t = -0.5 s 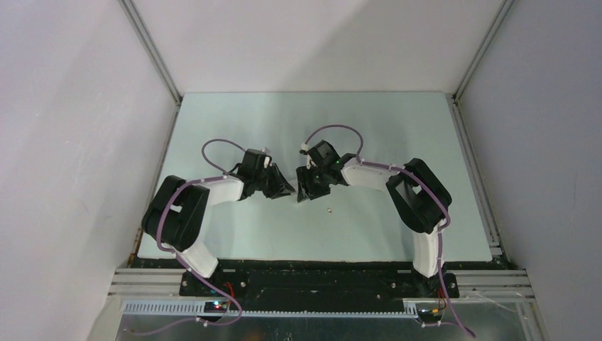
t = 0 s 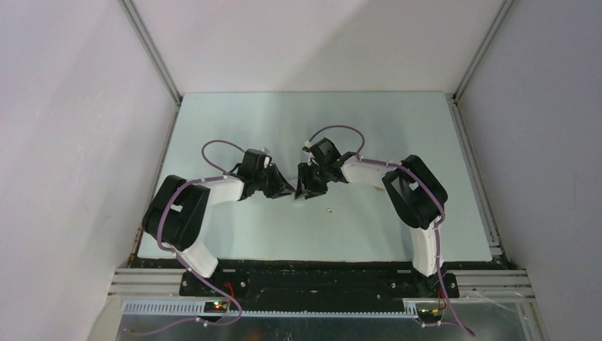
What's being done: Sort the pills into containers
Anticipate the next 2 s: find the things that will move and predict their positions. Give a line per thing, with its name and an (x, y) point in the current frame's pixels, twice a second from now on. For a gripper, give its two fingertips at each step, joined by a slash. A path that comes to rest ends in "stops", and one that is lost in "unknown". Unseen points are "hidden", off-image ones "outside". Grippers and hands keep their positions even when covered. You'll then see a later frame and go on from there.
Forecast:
robot's left gripper: (292, 192)/(294, 190) (292, 192)/(293, 191) (282, 180)/(293, 173) (239, 156)/(265, 151) (174, 170)/(205, 162)
robot's right gripper: (296, 198)/(305, 198) (297, 198)/(304, 198) (301, 189)/(314, 190) (343, 148)/(361, 150) (439, 153)/(471, 169)

